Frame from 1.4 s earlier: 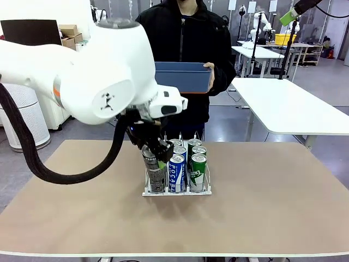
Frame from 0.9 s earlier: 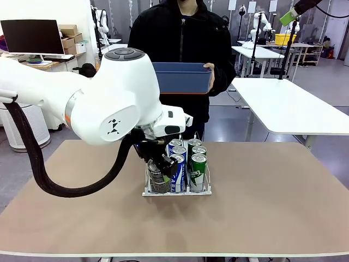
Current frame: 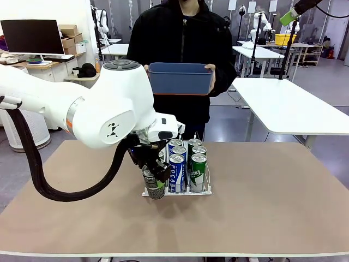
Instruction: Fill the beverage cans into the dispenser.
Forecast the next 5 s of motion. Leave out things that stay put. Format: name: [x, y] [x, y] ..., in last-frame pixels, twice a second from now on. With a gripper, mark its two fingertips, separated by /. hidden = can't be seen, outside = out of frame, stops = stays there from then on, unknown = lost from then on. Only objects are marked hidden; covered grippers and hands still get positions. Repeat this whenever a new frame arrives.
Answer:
black Pepsi can: [154, 181] [151, 180] [151, 177] [152, 172] [153, 170] [154, 170] [155, 171] [156, 173] stops
robot's left gripper: [160, 184]/[148, 175] [157, 184]/[144, 175] [158, 178]/[146, 171] [158, 173]/[146, 167] [160, 168]/[148, 162] [162, 163]/[149, 159] [163, 165]/[151, 160] [163, 172]/[150, 168] [165, 173]/[151, 168] [167, 167]/[146, 160] [166, 166]/[144, 158]

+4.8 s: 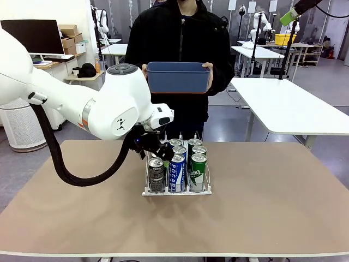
robot's left gripper: [166, 164]/[144, 157] [165, 165]/[144, 157] [165, 166]/[144, 158] [155, 157]/[136, 148] [119, 123]/[106, 115] [89, 78]/[80, 72] [81, 47]/[72, 41] [84, 31]/[74, 25] stops

